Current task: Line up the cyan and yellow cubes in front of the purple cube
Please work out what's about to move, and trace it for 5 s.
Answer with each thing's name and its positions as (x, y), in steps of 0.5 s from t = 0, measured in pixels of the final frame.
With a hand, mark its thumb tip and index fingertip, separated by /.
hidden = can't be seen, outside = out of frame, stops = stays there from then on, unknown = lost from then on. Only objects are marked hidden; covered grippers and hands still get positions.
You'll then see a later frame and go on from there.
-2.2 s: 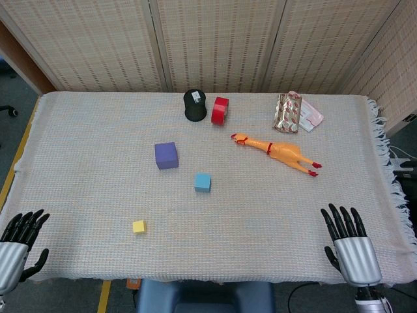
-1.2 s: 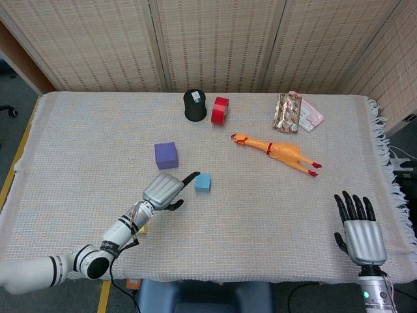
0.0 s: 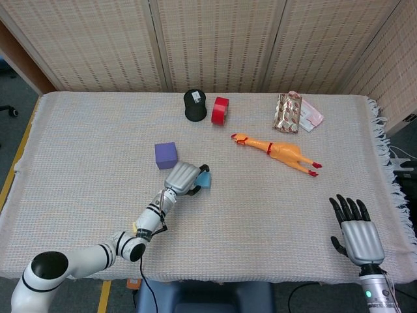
cyan cube: (203, 180) (186, 178) (170, 177) (170, 177) (171, 177) (170, 176) (170, 174) stops
left robot hand: (199, 186)/(208, 170) (183, 185)/(190, 169) (168, 184)/(174, 167) (168, 186)/(174, 166) (169, 191)/(178, 170) (166, 203)/(174, 185) (163, 203)/(174, 183) (163, 202)/(173, 183) (160, 216)/(170, 194) (144, 231)/(153, 208) (139, 231)/(144, 214)
right robot hand: (332, 237)/(330, 198) (329, 240)/(326, 201) (327, 241)/(323, 202) (327, 242)/(323, 203) (327, 242)/(323, 204) (329, 241)/(325, 203) (329, 241)/(325, 202) (329, 241)/(326, 203) (326, 244)/(322, 205) stops

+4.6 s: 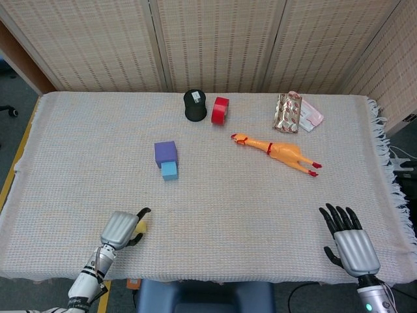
yellow cube: (139, 227) (139, 224) (152, 215) (164, 205) (170, 192) (169, 186) (169, 186) (169, 186) (169, 186) (169, 184) (169, 182)
left robot hand: (141, 234)/(150, 211) (138, 231)/(143, 215) (150, 221)/(155, 206) (162, 210)/(167, 196) (169, 197)/(174, 184) (168, 191)/(173, 177) (169, 192)/(174, 178) (170, 201)/(175, 188) (166, 211)/(175, 193) (163, 210)/(173, 190) (163, 207)/(172, 187)

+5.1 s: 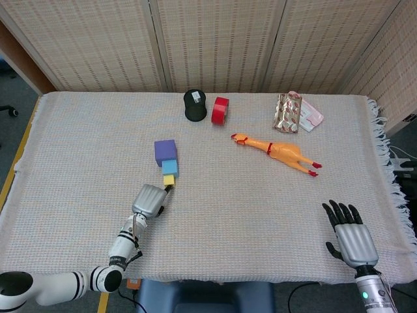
left robot hand: (163, 207)/(172, 186) (166, 211)/(176, 189) (149, 207)/(158, 185) (150, 205)/(159, 183) (155, 204)/(164, 182) (157, 203)/(166, 181) (155, 206)/(164, 184) (158, 210)/(168, 188) (160, 211)/(171, 187) (160, 213)/(172, 190) (122, 231)/(126, 199)

